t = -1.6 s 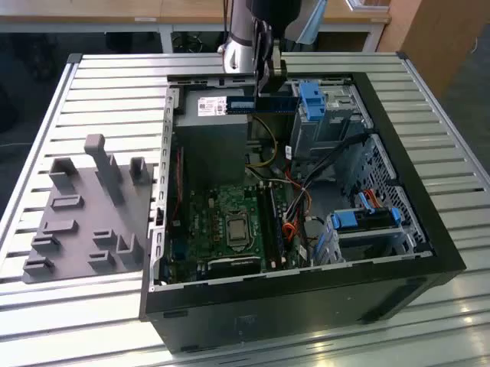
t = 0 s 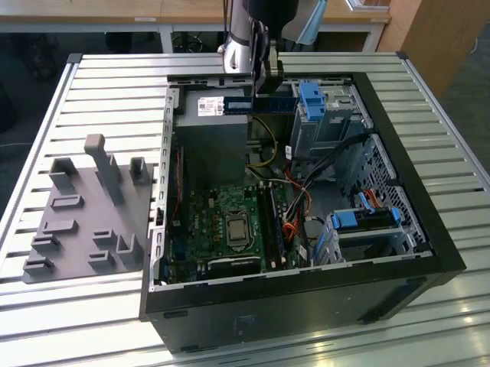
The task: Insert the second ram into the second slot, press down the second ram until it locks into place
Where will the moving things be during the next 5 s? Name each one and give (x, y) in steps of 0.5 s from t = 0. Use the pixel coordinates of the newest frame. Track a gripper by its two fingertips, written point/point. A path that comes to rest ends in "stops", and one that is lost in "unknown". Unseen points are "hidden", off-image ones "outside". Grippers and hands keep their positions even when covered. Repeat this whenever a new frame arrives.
blue RAM stick: (260, 106) (259, 106) (258, 106) (258, 106) (257, 106) (257, 106) (258, 107) (259, 109) (262, 110) (264, 111) (267, 112)
gripper: (254, 133)/(254, 135) (253, 133)/(253, 135) (252, 133)/(252, 135) (251, 133)/(251, 135) (251, 133)/(251, 135) (251, 134)/(251, 135) (251, 134)/(251, 136) (251, 135)/(251, 137) (252, 138)/(252, 139) (255, 139)/(256, 141) (262, 139)/(262, 141)

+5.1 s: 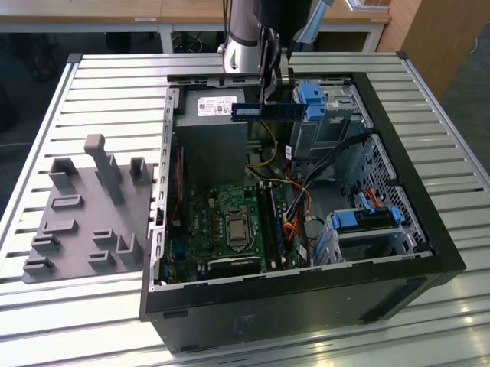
blue RAM stick: (268, 112) (268, 113) (269, 113) (269, 114) (270, 116) (270, 118) (270, 120) (271, 121) stops
gripper: (262, 139)/(263, 141) (263, 139)/(264, 141) (263, 140)/(264, 142) (264, 141)/(264, 143) (264, 143)/(264, 144) (264, 144)/(265, 146) (264, 146)/(265, 147) (265, 147)/(265, 149) stops

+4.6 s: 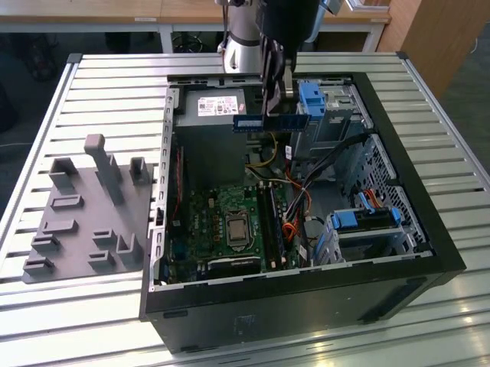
blue RAM stick: (271, 123) (271, 124) (272, 125) (272, 127) (272, 129) (273, 130) stops

